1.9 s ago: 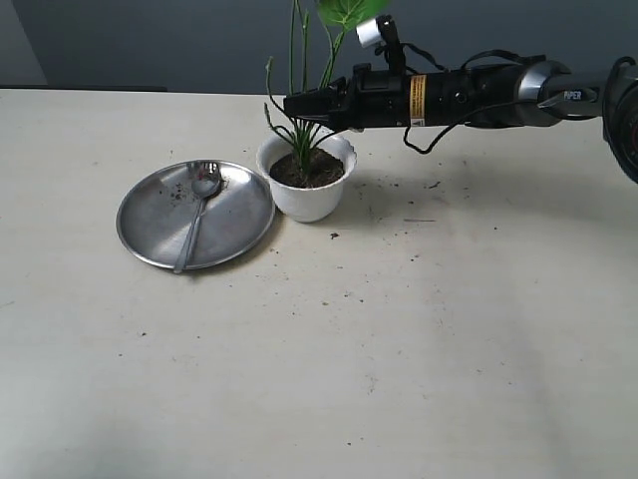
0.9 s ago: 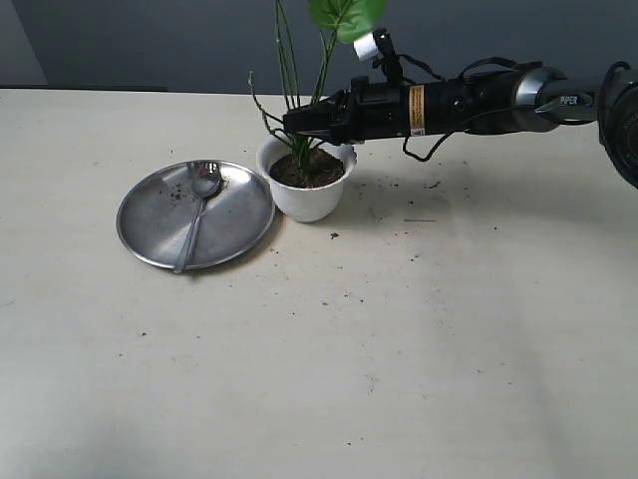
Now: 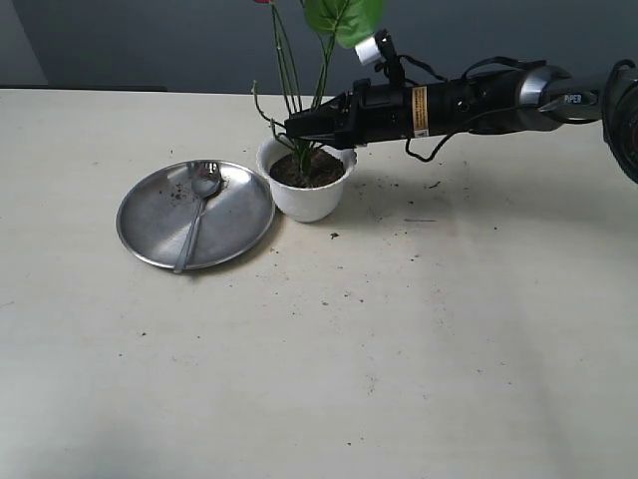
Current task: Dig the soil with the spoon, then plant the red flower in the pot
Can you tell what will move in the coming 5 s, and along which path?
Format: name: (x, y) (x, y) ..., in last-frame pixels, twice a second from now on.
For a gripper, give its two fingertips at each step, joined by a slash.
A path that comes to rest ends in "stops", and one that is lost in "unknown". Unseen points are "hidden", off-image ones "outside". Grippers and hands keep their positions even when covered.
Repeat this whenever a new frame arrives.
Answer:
black robot gripper: (286, 129)/(288, 122) (284, 139)/(286, 132) (285, 142)/(287, 135) (288, 142)/(289, 134) (287, 142)/(289, 135) (286, 143)/(288, 136) (285, 138)/(287, 130) (294, 120)/(295, 112) (294, 123)/(296, 115) (294, 123)/(301, 110) (295, 123)/(306, 105)

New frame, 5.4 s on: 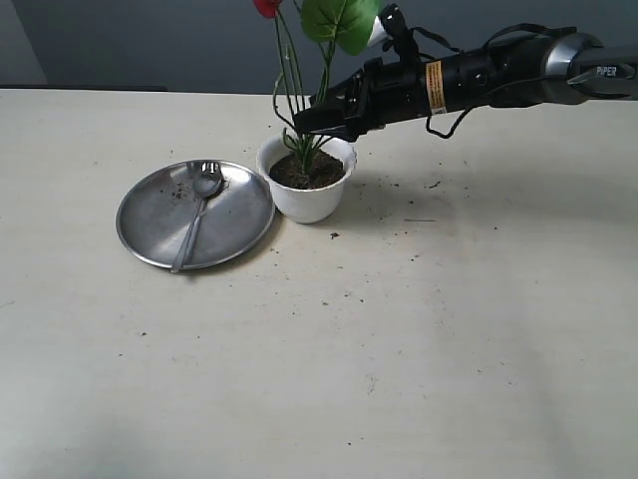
red flower with green leaf and stems: (312, 79) (307, 77) (301, 76) (298, 74) stops
black robot gripper: (295, 123)/(310, 101) (298, 120)/(313, 98) (301, 118)/(317, 95) (315, 108)/(331, 85) (346, 85)/(362, 65) (405, 39)/(420, 29) outside outside outside outside outside

